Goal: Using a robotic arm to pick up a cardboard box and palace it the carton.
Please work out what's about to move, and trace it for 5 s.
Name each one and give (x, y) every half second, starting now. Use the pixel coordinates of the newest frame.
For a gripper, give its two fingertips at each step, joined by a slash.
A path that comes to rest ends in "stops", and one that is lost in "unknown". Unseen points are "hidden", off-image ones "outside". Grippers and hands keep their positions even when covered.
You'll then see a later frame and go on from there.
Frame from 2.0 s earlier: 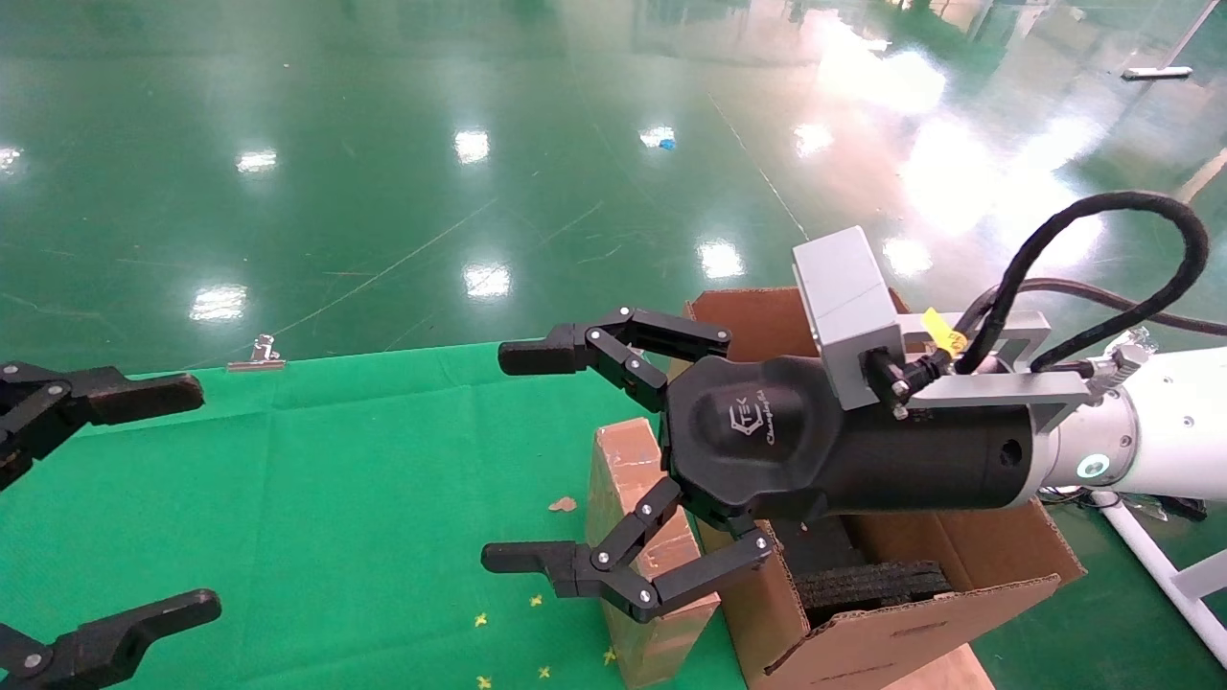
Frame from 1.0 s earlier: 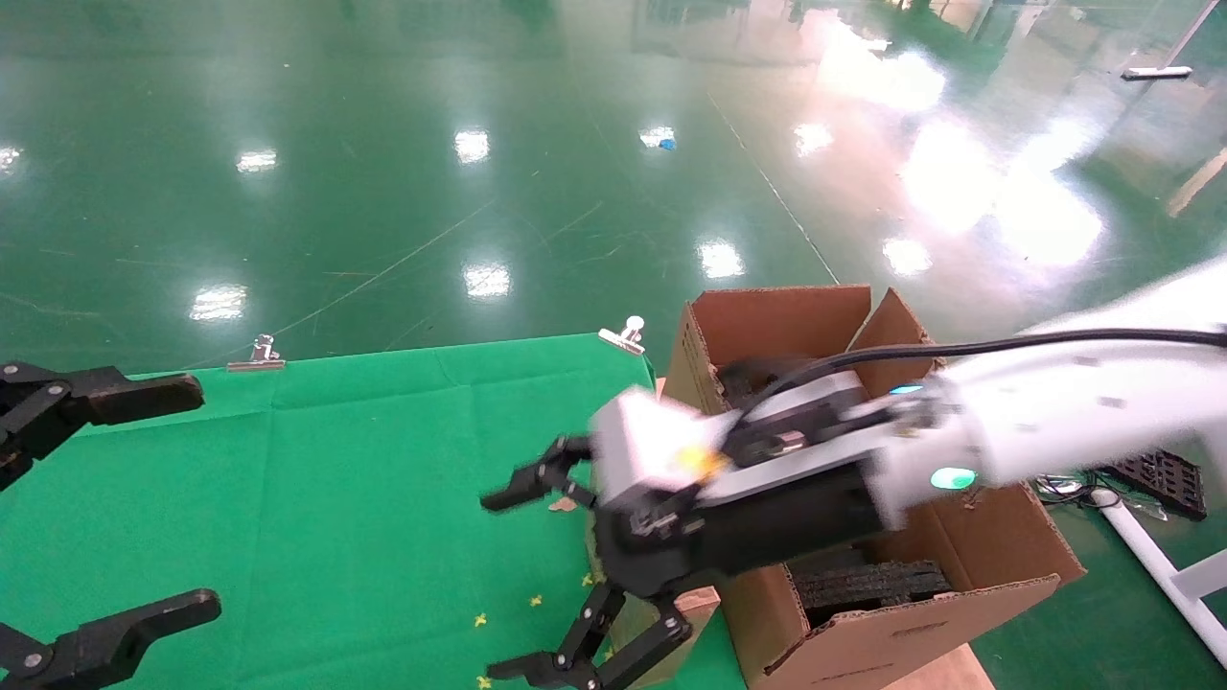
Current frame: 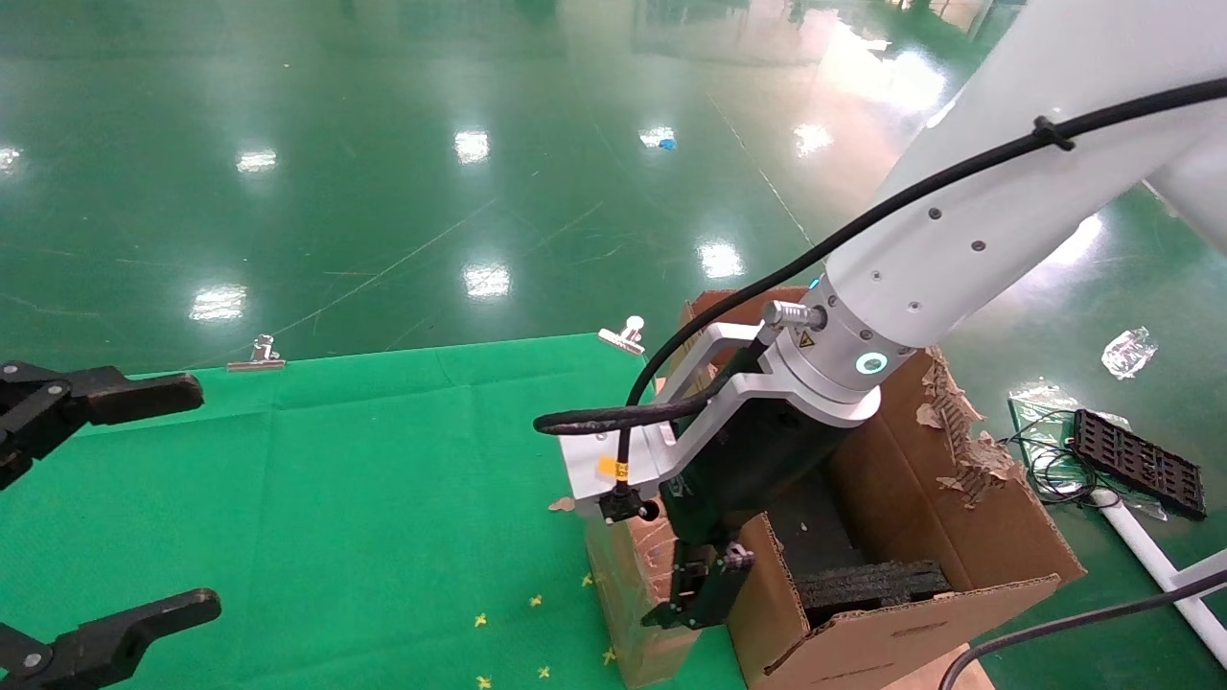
small brown cardboard box: (648, 552) (648, 552) (648, 552) (649, 552) (651, 552) (648, 511) (638, 410) (629, 309) (754, 288) (940, 329) (932, 421)
robot's left gripper: outside/(44, 485) outside/(44, 485) outside/(44, 485) outside/(44, 485) outside/(44, 485) outside/(44, 485) (68, 679)/(61, 494) (97, 626)/(90, 522) (106, 583)/(104, 554) (107, 574)/(106, 563) (106, 590)/(103, 548)
robot's right gripper: (642, 619)/(610, 518) (682, 602)/(653, 507) (667, 542)/(678, 456) (623, 546)/(677, 494) (620, 558)/(678, 511) (633, 570)/(687, 524) (652, 575)/(690, 543) (635, 445)/(651, 433) (806, 204)/(818, 199) (932, 348)/(945, 345) (947, 436)/(961, 434)

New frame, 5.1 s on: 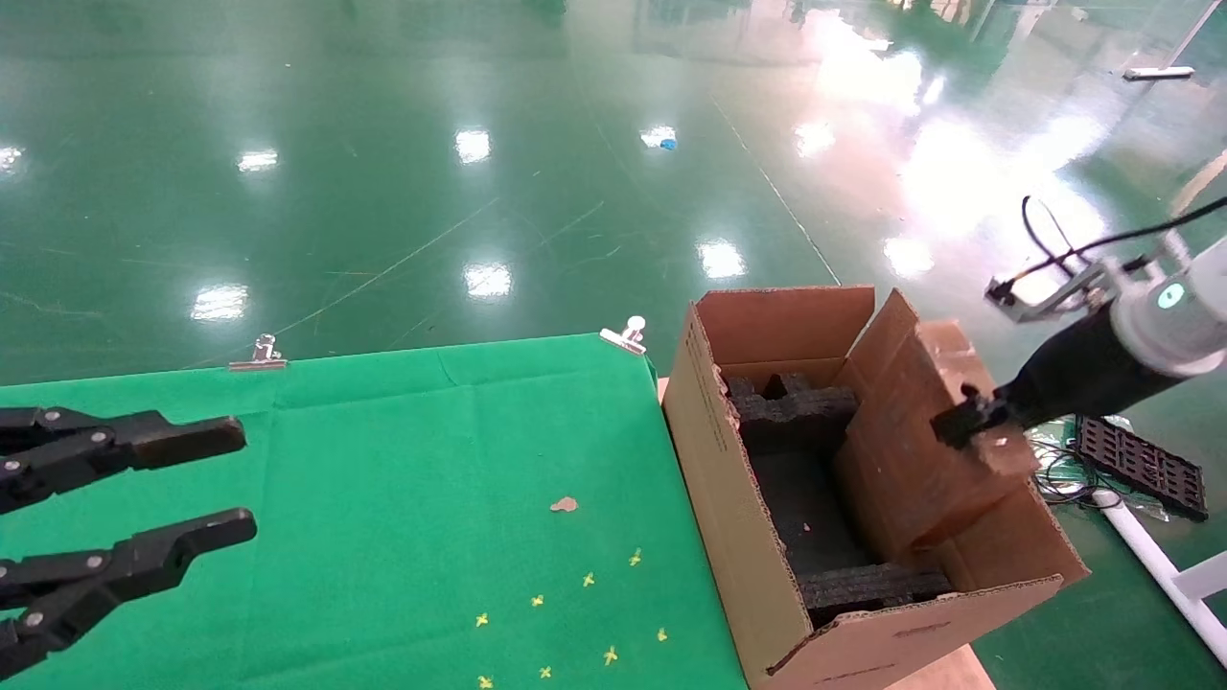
small brown cardboard box: (930, 439) (907, 470) (888, 471) (893, 471) (874, 505) (850, 520) stops
robot's left gripper: (105, 597)/(101, 543) (84, 652)/(77, 507) outside/(50, 488) outside/(44, 485) stops
robot's right gripper: (945, 445)/(958, 443) (912, 478)/(924, 476) (889, 487)/(900, 485) (896, 486)/(913, 483) (880, 461)/(915, 455) (861, 316)/(914, 301) (844, 247)/(902, 225) (701, 306)/(745, 275) (590, 367)/(624, 317) (526, 434)/(549, 348) (511, 544)/(518, 396)

